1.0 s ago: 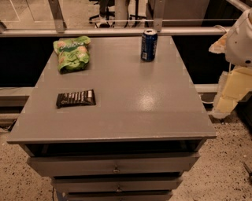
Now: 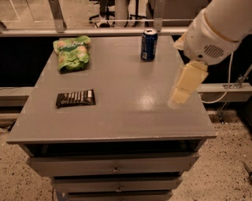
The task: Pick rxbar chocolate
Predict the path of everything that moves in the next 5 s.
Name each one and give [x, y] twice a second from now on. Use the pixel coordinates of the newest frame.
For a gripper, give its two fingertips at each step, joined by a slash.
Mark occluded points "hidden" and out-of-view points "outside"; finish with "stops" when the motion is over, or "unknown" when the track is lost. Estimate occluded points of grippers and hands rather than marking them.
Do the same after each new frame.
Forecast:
robot gripper: [172, 106]/[174, 46] [144, 104]/[148, 44] [126, 106]/[134, 47] [102, 109]/[114, 53] [78, 110]/[93, 59] [73, 112]/[87, 68] [71, 111]/[83, 75] [71, 109]/[80, 81] [70, 107]/[78, 88] [71, 108]/[75, 93] [72, 108]/[75, 94]

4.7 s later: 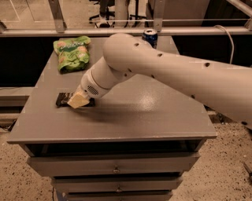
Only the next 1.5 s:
black chocolate rxbar: [76, 99] [76, 99] [85, 82] [94, 66]
robot gripper: [72, 108]/[75, 94] [72, 108]/[75, 94] [80, 89]/[84, 76] [88, 69]/[93, 59]

